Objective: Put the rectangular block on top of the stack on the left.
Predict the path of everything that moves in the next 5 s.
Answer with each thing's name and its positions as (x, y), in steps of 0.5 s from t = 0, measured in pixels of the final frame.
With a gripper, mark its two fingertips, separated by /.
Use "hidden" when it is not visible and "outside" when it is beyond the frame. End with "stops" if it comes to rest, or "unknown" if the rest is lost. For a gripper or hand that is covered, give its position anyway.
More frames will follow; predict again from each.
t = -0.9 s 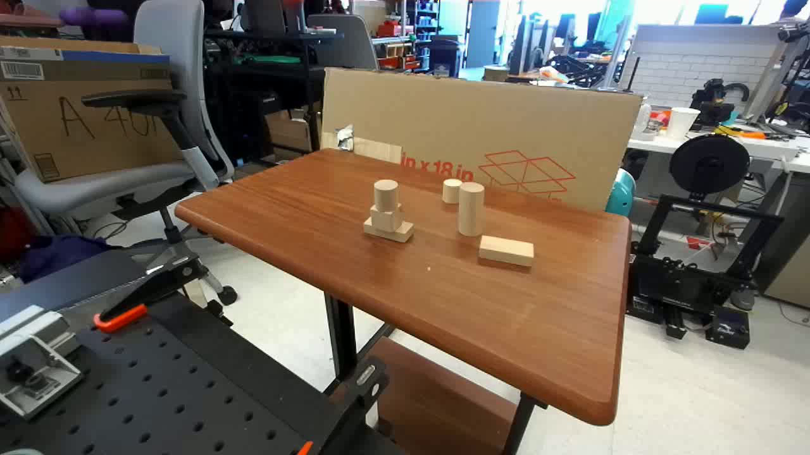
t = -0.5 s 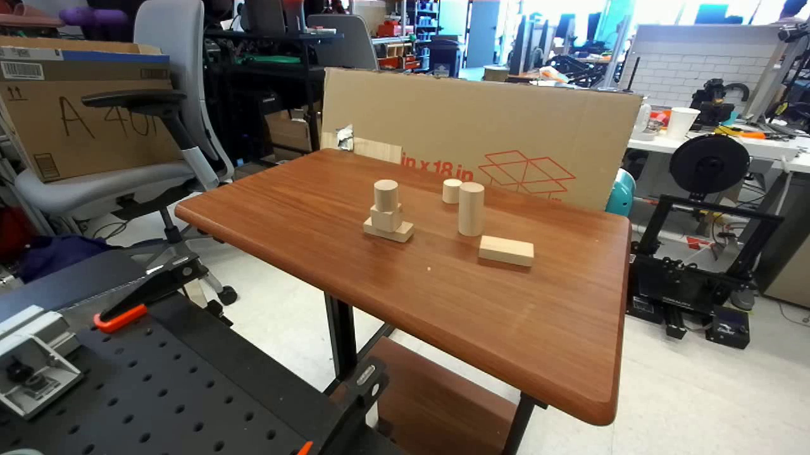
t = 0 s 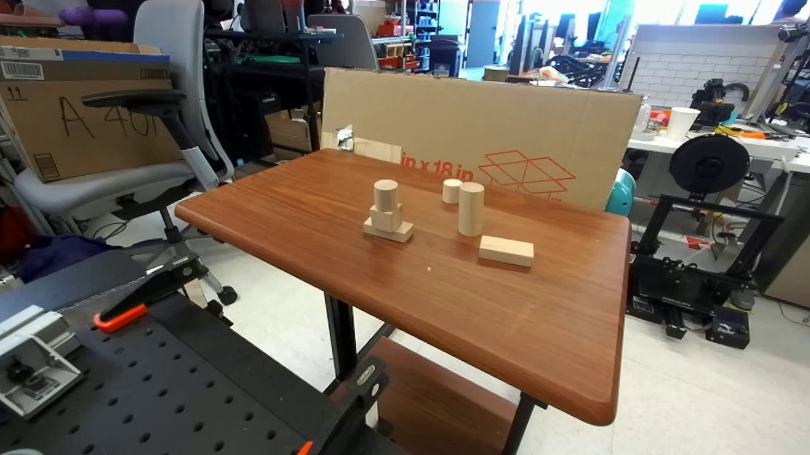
gripper: outside/(276, 30) (383, 9)/(270, 40) (453, 79)/(318, 86) (534, 143)/(412, 133) (571, 207)/(468, 186) (576, 232)/(482, 211) (569, 247)/(483, 226) (555, 259)/(474, 238) (554, 269)/(476, 248) (539, 270)/(473, 254) (538, 263)/(486, 254)

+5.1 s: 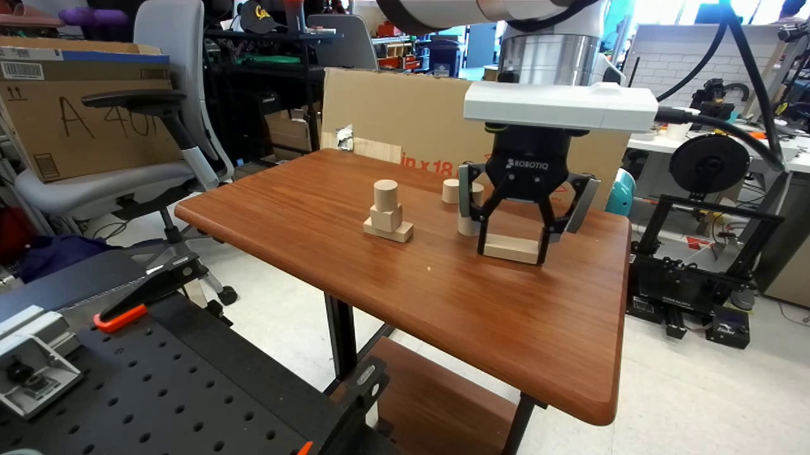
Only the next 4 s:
flat rectangular wooden block: (511, 249) (491, 240) (473, 202) (443, 180) (413, 158) (401, 161) (391, 167) (382, 173) (384, 178)
gripper: (535, 262)/(483, 253) (517, 255)/(463, 245) (500, 215)/(447, 205) (461, 158)/(413, 151) (438, 165)/(391, 157) (417, 178)/(372, 168) (411, 183)/(366, 173) (408, 184)/(363, 174) (410, 190)/(362, 179)

